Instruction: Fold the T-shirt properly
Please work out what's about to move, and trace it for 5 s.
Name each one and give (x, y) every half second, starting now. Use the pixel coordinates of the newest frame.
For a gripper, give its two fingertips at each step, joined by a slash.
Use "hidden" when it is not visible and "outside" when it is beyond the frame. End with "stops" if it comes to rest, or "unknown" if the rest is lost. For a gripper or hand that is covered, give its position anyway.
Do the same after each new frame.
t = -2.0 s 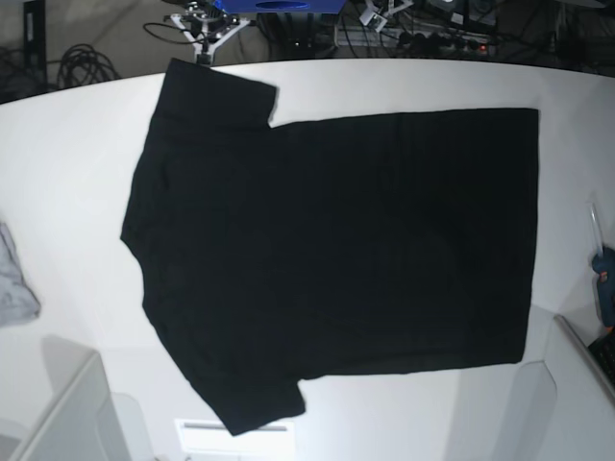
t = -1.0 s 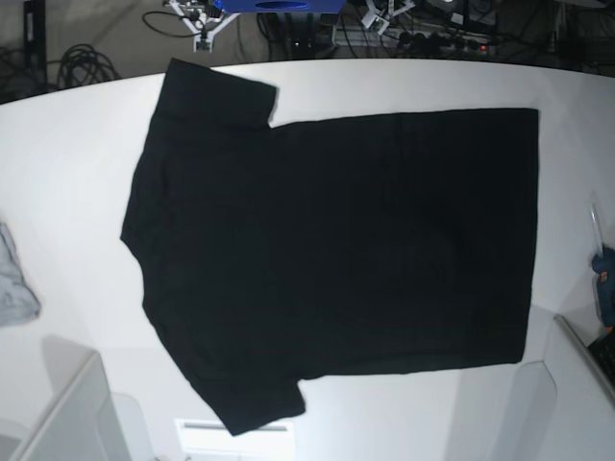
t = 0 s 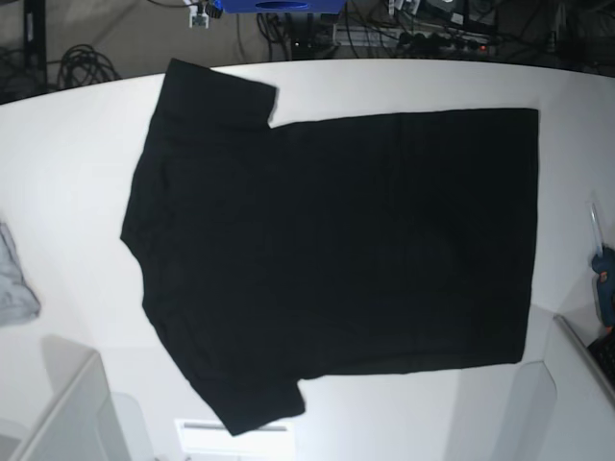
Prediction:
robot's left gripper: outside outside outside outside (510, 31)/(509, 31) (566, 66)/(557, 66) (566, 72)/(542, 74) (573, 101)/(555, 105) (567, 111)/(548, 114) (549, 120)/(531, 125) (540, 123)/(524, 128)
robot's right gripper: (207, 0)/(207, 0) outside outside (149, 8)/(149, 8) (146, 91)/(145, 91) (178, 142)/(164, 135) (145, 151)/(125, 133) (174, 146)/(153, 131) (175, 139)/(165, 131) (169, 136)/(168, 136) (169, 137)/(168, 136)

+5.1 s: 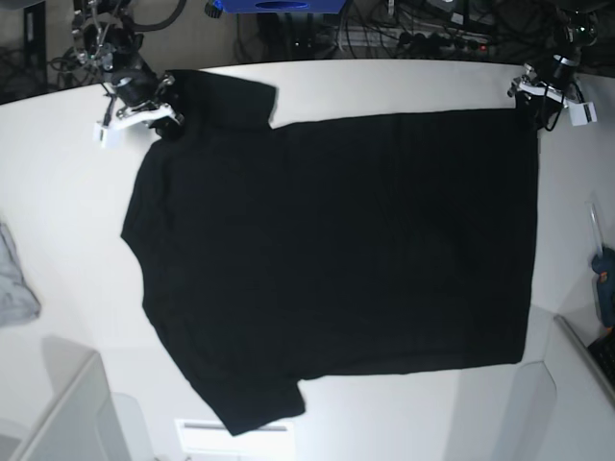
black T-shirt: (324, 244) (324, 244) (330, 232) (328, 217) (328, 206) (334, 199) (338, 202) (340, 212) (342, 223) (341, 228) (340, 232)
robot's left gripper: (530, 127)/(518, 130) (520, 131)/(519, 131) (524, 111)/(523, 111) (526, 92)/(525, 92) (527, 87)/(526, 87) (548, 84)/(547, 84) (552, 105)/(551, 105) (564, 114)/(563, 114) (562, 123)/(561, 123) (557, 137)/(556, 137) (551, 159)/(550, 159)
robot's right gripper: (169, 137)/(168, 136) (168, 137)/(168, 136) (169, 130)/(168, 130) (148, 110)/(147, 109) (156, 86)/(155, 86) (170, 77)/(169, 76) (168, 117)/(167, 117) (176, 158)/(175, 158) (174, 189)/(174, 188) (176, 201)/(175, 200) (176, 208)/(175, 208)

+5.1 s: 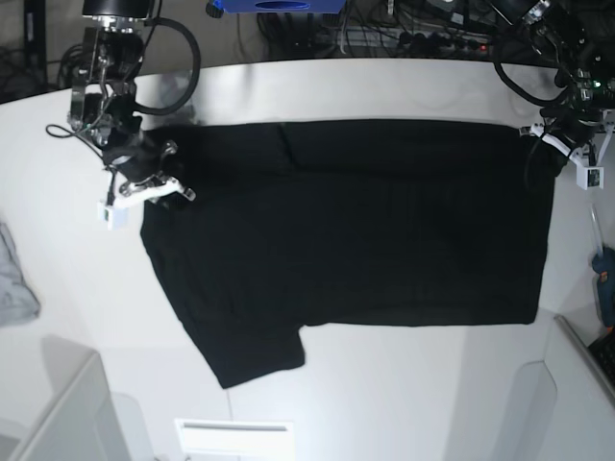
robot's left gripper: (553, 163)/(552, 163) (547, 176)/(546, 176) (553, 176)/(543, 175) (570, 198)/(541, 196) (569, 152)/(569, 152) (567, 122)/(542, 128) (559, 142)/(539, 149) (559, 142)/(539, 149) (551, 144)/(535, 153) (549, 155)/(534, 165) (543, 150)/(542, 151)
robot's right gripper: (176, 211)/(175, 211) (176, 220)/(175, 220) (182, 228)/(169, 217) (139, 221)/(124, 208) (138, 144)/(126, 124) (136, 156)/(125, 134) (134, 166)/(124, 144) (135, 168)/(124, 146) (135, 170)/(123, 148) (135, 170)/(123, 148) (131, 165)/(126, 156)

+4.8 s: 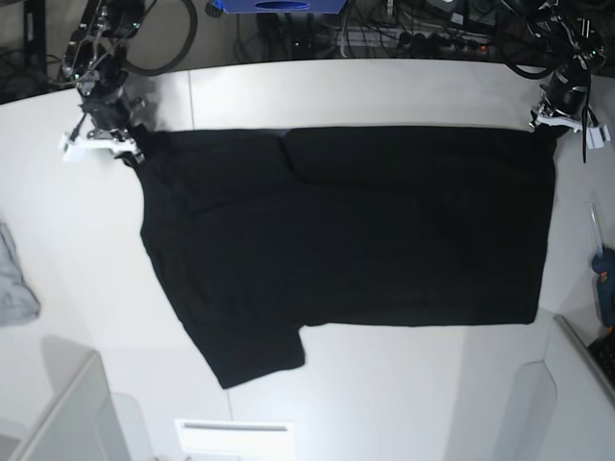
black T-shirt: (339, 234) (345, 230) (344, 216) (342, 200) (340, 189) (337, 183) (334, 179) stops
robot's left gripper: (540, 154)/(539, 154) (545, 146)/(544, 147) (546, 139)/(544, 140) (562, 130)/(560, 131) (559, 112)/(557, 113) (551, 107)/(549, 108) (570, 104)/(536, 111) (611, 129)/(596, 132) (565, 177)/(565, 177) stops
robot's right gripper: (131, 165)/(125, 154) (131, 160)/(130, 159) (121, 165)/(120, 164) (108, 146)/(107, 145) (109, 125)/(109, 123) (105, 115)/(105, 113) (106, 124)/(97, 102) (113, 189)/(99, 170) (136, 251)/(118, 235) (153, 298)/(134, 282) (175, 311)/(148, 298)

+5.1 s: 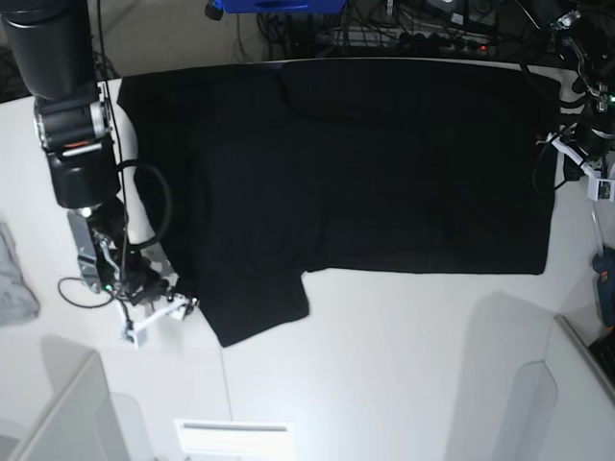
black T-shirt: (334, 179) (334, 179) (334, 179) (334, 179) (334, 179) (334, 179) (334, 178) (333, 177) (331, 172) (330, 163) (330, 147)
robot's left gripper: (567, 179)/(567, 178) (574, 181)/(573, 181) (584, 217)/(556, 218) (560, 256)/(530, 256) (553, 270)/(524, 275) (548, 273)/(520, 281) (534, 274)/(533, 274) (532, 269)/(531, 269) (542, 259)/(541, 259) (542, 238)/(541, 238) (549, 211)/(548, 211)
robot's right gripper: (184, 313)/(156, 302) (219, 310)/(190, 304) (204, 301)/(203, 301) (204, 301)/(203, 301) (203, 299)/(203, 299) (203, 299)/(202, 299) (202, 300)/(201, 300) (196, 302)/(195, 301) (186, 304)/(185, 304) (168, 283)/(167, 283) (153, 255)/(152, 254)

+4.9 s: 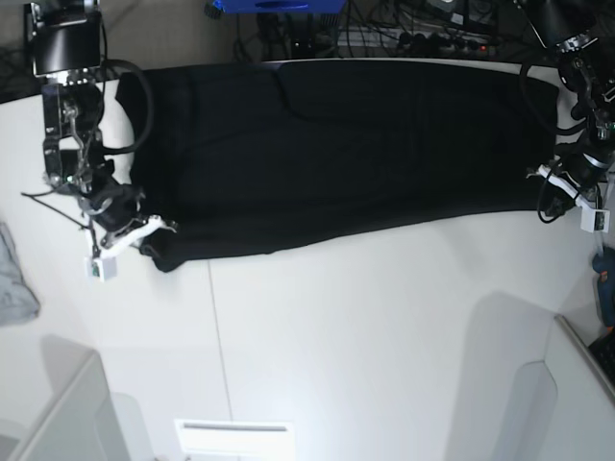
black T-shirt: (330, 150) (332, 138) (336, 130) (338, 126) (338, 125) (338, 123) (338, 122) (338, 122) (338, 122) (337, 124) (334, 126)
robot's left gripper: (549, 215)/(548, 215) (559, 198)/(557, 198) (556, 179)/(555, 178) (568, 167)/(567, 166) (567, 166)/(566, 165) (564, 145)/(562, 145) (562, 136)/(561, 136) (592, 137)/(554, 129) (554, 134)/(554, 134) (541, 121)/(541, 121) (599, 133)/(598, 133)
robot's right gripper: (154, 261)/(153, 261) (146, 236)/(145, 236) (144, 209)/(143, 209) (148, 179)/(147, 179) (154, 161)/(153, 161) (152, 141)/(152, 140) (151, 134)/(150, 134) (154, 132)/(141, 127) (177, 157)/(177, 157) (159, 155)/(159, 155) (181, 162)/(181, 162)

